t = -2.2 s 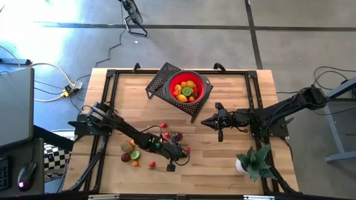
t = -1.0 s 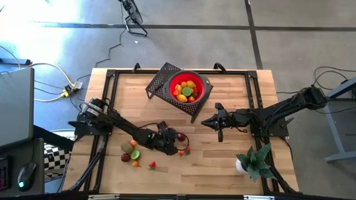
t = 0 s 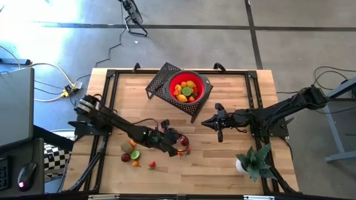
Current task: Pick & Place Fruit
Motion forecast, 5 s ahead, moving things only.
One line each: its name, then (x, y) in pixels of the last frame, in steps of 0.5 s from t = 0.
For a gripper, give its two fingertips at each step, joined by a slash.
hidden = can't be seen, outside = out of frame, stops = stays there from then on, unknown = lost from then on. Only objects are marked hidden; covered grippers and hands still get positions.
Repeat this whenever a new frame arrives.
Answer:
robot's left gripper: (182, 136)/(182, 136) (177, 138)/(177, 138) (168, 137)/(168, 137) (157, 134)/(157, 134) (150, 131)/(150, 131) (146, 129)/(146, 129) stops
robot's right gripper: (202, 123)/(202, 123) (202, 123)/(202, 123) (201, 123)/(201, 123) (200, 117)/(200, 117) (189, 121)/(189, 121) (182, 130)/(182, 130) (181, 136)/(181, 136) (177, 139)/(177, 139) (178, 146)/(177, 134) (179, 146)/(179, 135) (184, 143)/(185, 132)

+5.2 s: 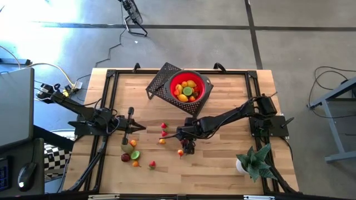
dark red plum: (184, 142) (184, 142) hidden hidden hidden (181, 136) (184, 124) (187, 108) (190, 87) (190, 78) hidden
robot's right gripper: (183, 145)/(184, 134) (183, 146)/(184, 135) (184, 150)/(185, 139) (183, 150)/(184, 140) (183, 148)/(184, 141) (182, 145)/(183, 137) (182, 129)/(184, 121) (186, 116)/(188, 108) (186, 89)/(190, 83) (188, 78)/(193, 73) (185, 84)/(189, 79)

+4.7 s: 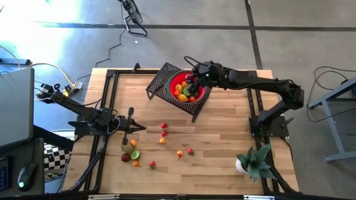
dark red plum: (189, 78) hidden hidden hidden hidden (197, 84) stops
robot's right gripper: (186, 81)/(191, 76) (185, 84)/(189, 79) (184, 85)/(190, 77) (184, 91)/(188, 83) (184, 117)/(185, 108) (186, 135)/(186, 125) (188, 142)/(187, 133) (182, 152)/(180, 141) (179, 149)/(178, 138) (180, 155)/(178, 145) (187, 161)/(184, 153)

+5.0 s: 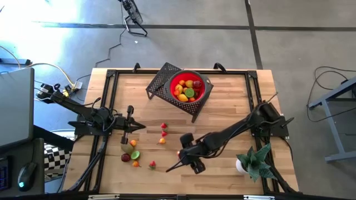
red strawberry: hidden hidden hidden hidden hidden hidden hidden hidden (184, 144) (182, 127) (182, 110)
robot's right gripper: (187, 161)/(184, 153) (191, 162)/(187, 155) (191, 159)/(187, 153) (190, 161)/(186, 156) (190, 158)/(187, 154) (190, 157)/(188, 155) (189, 156)/(189, 156) (188, 155)/(188, 155) (182, 149)/(182, 149) (177, 131)/(177, 131) (179, 111)/(179, 111)

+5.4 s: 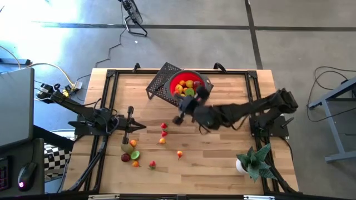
red strawberry: (183, 96) hidden hidden hidden (186, 85) stops
robot's left gripper: (146, 128)/(146, 128) (146, 127)/(146, 127) (146, 120)/(146, 120) (146, 118)/(146, 118) (146, 118)/(146, 118) (146, 119)/(146, 119) (146, 119)/(146, 119) (147, 120)/(147, 120) (147, 122)/(147, 122) (148, 119)/(148, 119) (154, 120)/(154, 120)
robot's right gripper: (176, 95)/(176, 95) (176, 82)/(176, 82) (180, 81)/(180, 81) (179, 82)/(180, 81) (180, 85)/(182, 81) (190, 86)/(192, 83) (189, 97)/(189, 96) (192, 99)/(192, 99) (201, 104)/(201, 104) (205, 107)/(205, 107) (211, 106)/(211, 106)

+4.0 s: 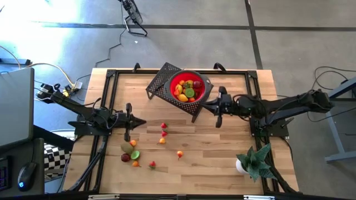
robot's left gripper: (147, 122)/(147, 122) (148, 119)/(148, 119) (154, 120)/(154, 120) (160, 118)/(160, 118) (163, 118)/(163, 119) (162, 111)/(164, 118) (165, 116)/(167, 122) (166, 118)/(168, 124) stops
robot's right gripper: (201, 104)/(201, 104) (205, 107)/(205, 107) (211, 106)/(211, 106) (215, 107)/(215, 107) (215, 108)/(215, 108) stops

